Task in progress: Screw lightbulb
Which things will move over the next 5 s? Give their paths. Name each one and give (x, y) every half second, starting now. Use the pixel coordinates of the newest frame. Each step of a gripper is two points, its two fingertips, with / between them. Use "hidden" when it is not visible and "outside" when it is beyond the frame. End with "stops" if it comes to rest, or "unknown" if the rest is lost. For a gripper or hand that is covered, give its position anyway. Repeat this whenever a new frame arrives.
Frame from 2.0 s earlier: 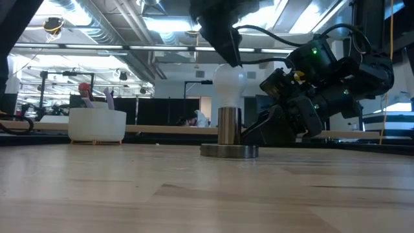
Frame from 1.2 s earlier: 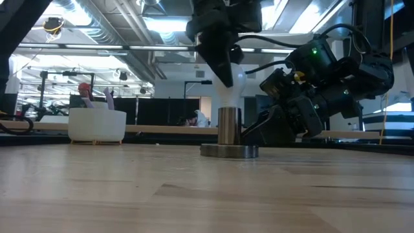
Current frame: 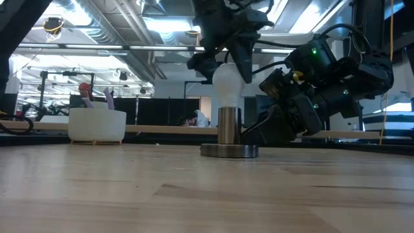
robot's left gripper: (225, 94)/(248, 83) (237, 71)/(240, 63) (233, 75)/(222, 70) (245, 74)/(219, 79) (243, 81)/(220, 85) (237, 84)/(238, 79) (231, 85)/(249, 74) (230, 66)/(245, 53) (241, 58)/(234, 54) (239, 69)/(219, 73) (225, 73)/(212, 76)

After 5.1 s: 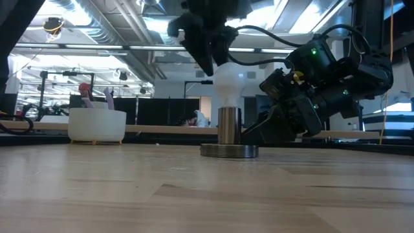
robot's left gripper: (225, 73)/(212, 75) (239, 73)/(221, 75) (244, 77)/(228, 79) (244, 84)/(230, 85) (242, 85)/(231, 86) (227, 89)/(248, 81) (230, 82)/(255, 72) (237, 67)/(230, 65) (236, 78)/(218, 79) (239, 77)/(222, 77) (246, 82)/(228, 84)

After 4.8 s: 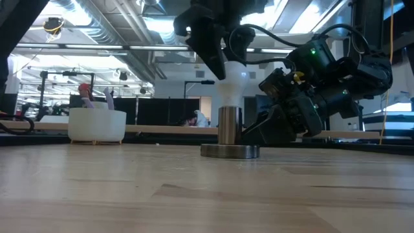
robot's left gripper: (242, 79)/(224, 80) (240, 83)/(236, 82) (228, 86)/(255, 77) (230, 65)/(245, 56) (231, 67)/(225, 64) (212, 75)/(200, 73) (230, 57)/(212, 57) (241, 62)/(221, 66) (244, 84)/(221, 87) (243, 83)/(226, 86) (228, 87)/(244, 82)

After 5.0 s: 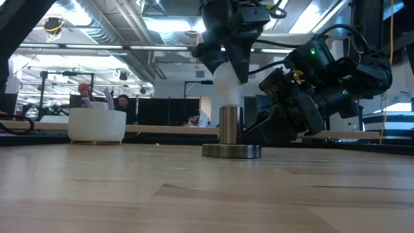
robot's left gripper: (228, 87)/(244, 82) (231, 81)/(249, 72) (228, 65)/(228, 59) (248, 58)/(231, 57) (254, 54)/(238, 55) (259, 50)/(246, 51) (266, 50)/(246, 56) (253, 65)/(225, 69) (254, 76)/(220, 80) (251, 79)/(220, 83) (250, 90)/(218, 94)

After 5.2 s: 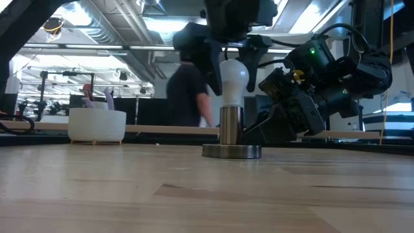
robot's left gripper: (249, 92)/(220, 95) (239, 93)/(233, 94) (245, 91)/(262, 85) (242, 90)/(258, 85) (237, 65)/(247, 57) (254, 54)/(267, 44) (259, 50)/(270, 39) (269, 45)/(280, 26) (255, 39)/(264, 25) (240, 36)/(239, 20) (278, 22)/outside

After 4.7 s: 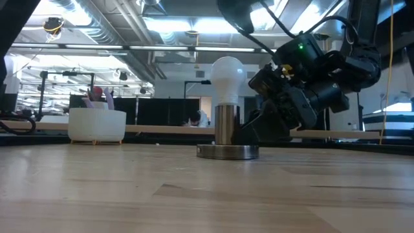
robot's left gripper: (247, 29)/(246, 1) (282, 23)/outside outside outside outside (205, 64)/(204, 55) (232, 66)/(231, 53) (234, 83)/(230, 78) (226, 84)/(241, 76) (231, 81)/(260, 65) (243, 69)/(242, 63)

